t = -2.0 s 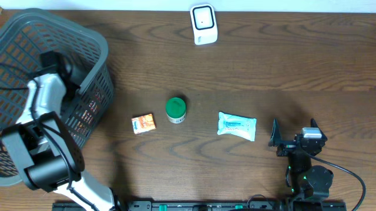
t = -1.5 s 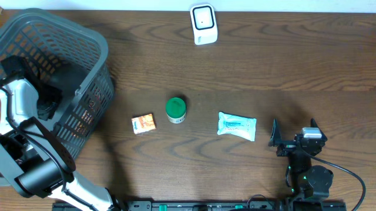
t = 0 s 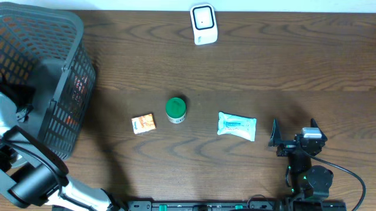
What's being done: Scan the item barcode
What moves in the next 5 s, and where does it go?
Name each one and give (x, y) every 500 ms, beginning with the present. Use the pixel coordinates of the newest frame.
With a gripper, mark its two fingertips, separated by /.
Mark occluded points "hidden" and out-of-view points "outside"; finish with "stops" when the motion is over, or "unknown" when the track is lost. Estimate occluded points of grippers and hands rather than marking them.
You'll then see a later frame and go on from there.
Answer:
red-orange wrapped snack bar: (75, 101) (75, 101) (75, 101) (75, 101) (75, 101) (72, 101) (47, 93) (5, 54) (111, 61) (184, 84) (211, 97)
robot's left gripper: (25, 112)/(31, 94) (15, 80)/(43, 67) (29, 87)/(59, 85) (43, 95)/(70, 96) (52, 95)/(77, 96) (63, 98)/(74, 98) (48, 96)/(50, 96) (1, 51)/(2, 51) (113, 62)/(114, 62) (199, 88)/(199, 89) (212, 98)/(213, 98)

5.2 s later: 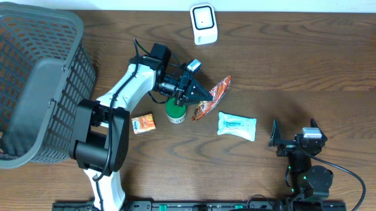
red-orange wrapped snack bar: (212, 98) (213, 98) (209, 99) (204, 94) (196, 89) (193, 87) (187, 81) (201, 78) (201, 61) (197, 40) (202, 32)
robot's left gripper: (212, 99)/(213, 99) (213, 99)/(213, 98) (212, 99)/(213, 98) (203, 92)/(204, 91) (197, 88)/(197, 87) (194, 86)/(194, 85) (187, 82)/(188, 81) (202, 77)/(203, 76) (192, 54)/(193, 54) (194, 35)/(194, 35) (200, 32)/(200, 32)

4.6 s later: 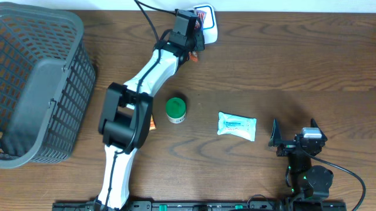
red-orange wrapped snack bar: (197, 36) (203, 32) (203, 26) (204, 35) (205, 52) (211, 81) (229, 96) (243, 107) hidden (223, 91) (223, 91)
robot's left gripper: (195, 34)/(196, 34) (200, 30)/(201, 30) (202, 26)/(202, 25) (200, 31)/(201, 31) (204, 51)/(204, 51) (216, 84)/(217, 84) (243, 101)/(244, 102) (249, 102)/(250, 103) (254, 107)/(255, 108) (259, 118)/(260, 119) (235, 94)/(235, 95)
robot's right gripper: (277, 119)/(309, 119) (277, 119)/(309, 119) (277, 119)/(309, 119) (277, 119)/(309, 119) (277, 119)/(309, 119) (279, 118)/(312, 119) (284, 117)/(314, 121) (287, 133)/(315, 141) (273, 146)/(294, 156) (302, 141)/(308, 158) (296, 139)/(302, 161)

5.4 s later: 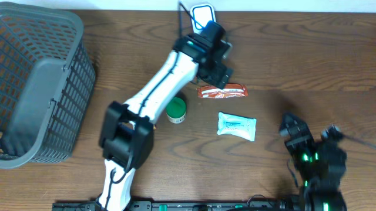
red-orange wrapped snack bar: (223, 91) (223, 91) (223, 91) (223, 91) (221, 91) (255, 96) (327, 112) (371, 122) hidden hidden hidden
robot's left gripper: (204, 71)/(227, 82) (162, 29)/(195, 42) (147, 33)/(181, 44) (137, 36)/(173, 47) (136, 37)/(172, 47) (136, 38)/(172, 48) (138, 39)/(173, 48) (141, 29)/(177, 37) (112, 15)/(154, 17) (49, 25)/(102, 16) (19, 46)/(76, 33)
robot's right gripper: (286, 113)/(296, 131) (245, 80)/(255, 100) (231, 66)/(235, 91) (217, 80)/(221, 101) (222, 89)/(222, 91) (259, 93)/(259, 93) (364, 112)/(364, 112) outside (338, 69)/(359, 94) (253, 98)/(281, 110) (236, 131)/(259, 145)

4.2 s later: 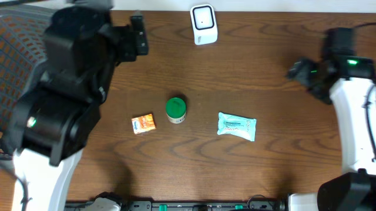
light teal wipes packet: (237, 126) (237, 126) (237, 126) (237, 126) (236, 125) (233, 123) (230, 127) (225, 133) (227, 139) stops
robot's left gripper: (87, 16)/(134, 15) (27, 41)/(83, 30) (23, 44)/(80, 32) (24, 44)/(80, 32) (24, 44)/(80, 33) (24, 44)/(80, 33) (24, 44)/(80, 33) (45, 33)/(98, 24) (60, 27)/(110, 20) (79, 22)/(124, 18) (88, 25)/(131, 23)
robot's right gripper: (291, 74)/(318, 92) (242, 110)/(268, 123) (241, 131)/(261, 147) (239, 129)/(250, 150) (241, 124)/(248, 145) (240, 127)/(241, 129) (240, 133)/(240, 133) (235, 140)/(235, 140) (236, 149)/(236, 149) (237, 138)/(237, 138) (238, 148)/(238, 148)

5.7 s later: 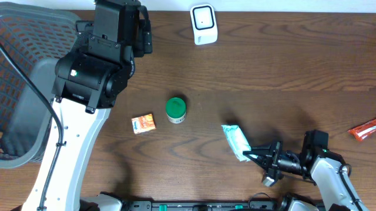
light teal wipes packet: (237, 142) (237, 151) (237, 147) (235, 111) (234, 80) (231, 75) (220, 57) (208, 40) (197, 26) (193, 24) (194, 29)
robot's right gripper: (245, 151)/(245, 151) (244, 160)/(244, 160) (244, 160)/(244, 160) (252, 128)/(252, 128) (244, 87)/(244, 87) (250, 91)/(250, 91) (237, 46)/(237, 46) (217, 47)/(217, 47) (204, 15)/(204, 15) (201, 24)/(201, 24) (203, 27)/(203, 27)

